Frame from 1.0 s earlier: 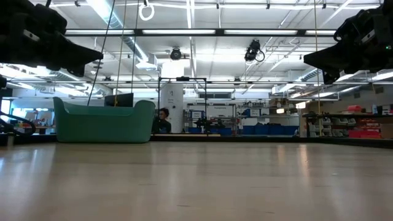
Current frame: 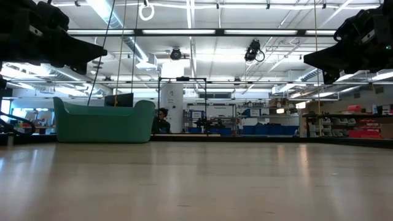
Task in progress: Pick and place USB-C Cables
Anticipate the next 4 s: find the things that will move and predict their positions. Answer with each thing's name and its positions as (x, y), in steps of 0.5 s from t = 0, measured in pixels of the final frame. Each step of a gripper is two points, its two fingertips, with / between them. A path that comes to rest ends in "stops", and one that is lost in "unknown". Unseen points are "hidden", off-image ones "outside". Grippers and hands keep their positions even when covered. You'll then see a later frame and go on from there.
robot's right gripper: (303, 60)/(302, 61) (305, 58)/(304, 59) (311, 55)/(311, 55) stops

